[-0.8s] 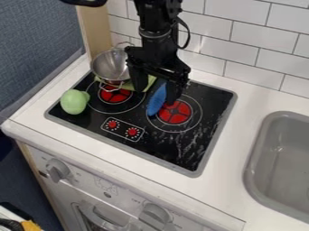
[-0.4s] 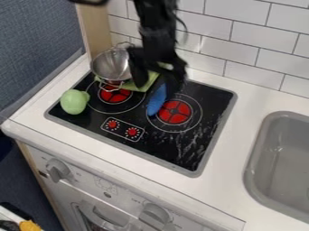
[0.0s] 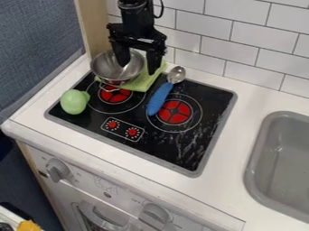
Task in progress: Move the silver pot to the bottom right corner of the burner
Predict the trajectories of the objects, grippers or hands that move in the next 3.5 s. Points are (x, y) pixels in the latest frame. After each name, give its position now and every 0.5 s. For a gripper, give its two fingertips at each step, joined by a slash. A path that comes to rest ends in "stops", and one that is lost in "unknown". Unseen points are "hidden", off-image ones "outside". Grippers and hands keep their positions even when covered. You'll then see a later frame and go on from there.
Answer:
silver pot: (117, 67) (115, 64) (112, 62) (110, 59) (131, 85) (158, 119) (170, 135) (179, 145)
black robot gripper: (123, 66)/(152, 74) (123, 62)/(143, 69) (122, 59)/(135, 63) (121, 55)/(127, 57) (145, 84)/(149, 86) (174, 120)/(179, 124) (189, 143)/(196, 149) (190, 153)/(210, 168)

